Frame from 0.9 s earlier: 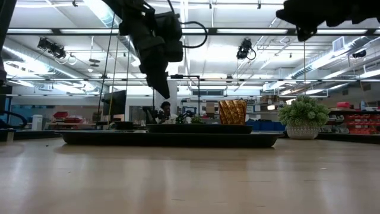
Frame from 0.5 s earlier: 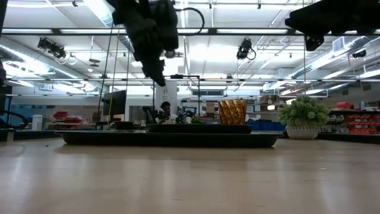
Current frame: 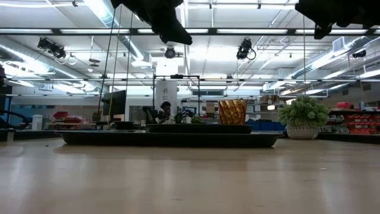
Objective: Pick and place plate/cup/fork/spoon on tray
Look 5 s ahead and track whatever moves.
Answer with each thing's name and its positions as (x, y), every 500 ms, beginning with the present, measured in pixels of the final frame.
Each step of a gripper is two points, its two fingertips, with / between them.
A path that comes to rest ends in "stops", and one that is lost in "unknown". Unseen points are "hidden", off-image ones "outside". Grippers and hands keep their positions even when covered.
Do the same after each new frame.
robot's left gripper: (189, 44)/(189, 41) (202, 34)/(201, 30) (191, 31)/(188, 26) (165, 36)/(163, 33) (144, 32)/(142, 30) (127, 33)/(126, 31) (118, 46)/(117, 45) (107, 25)/(106, 24) (96, 17)/(96, 16) (92, 26)/(92, 25) (92, 29)/(92, 28)
robot's right gripper: (299, 2)/(296, 6) outside (305, 38)/(305, 39) (302, 37)/(302, 38) (300, 31)/(300, 33) (303, 21)/(302, 22) (300, 29)/(300, 31) (297, 35)/(297, 37) (297, 37)/(297, 38) (294, 49)/(294, 50) (290, 52)/(290, 53)

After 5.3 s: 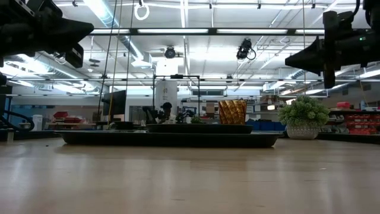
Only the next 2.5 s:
robot's left gripper: (93, 28)/(92, 28) (90, 47)/(90, 46) (93, 42)/(92, 41) stops

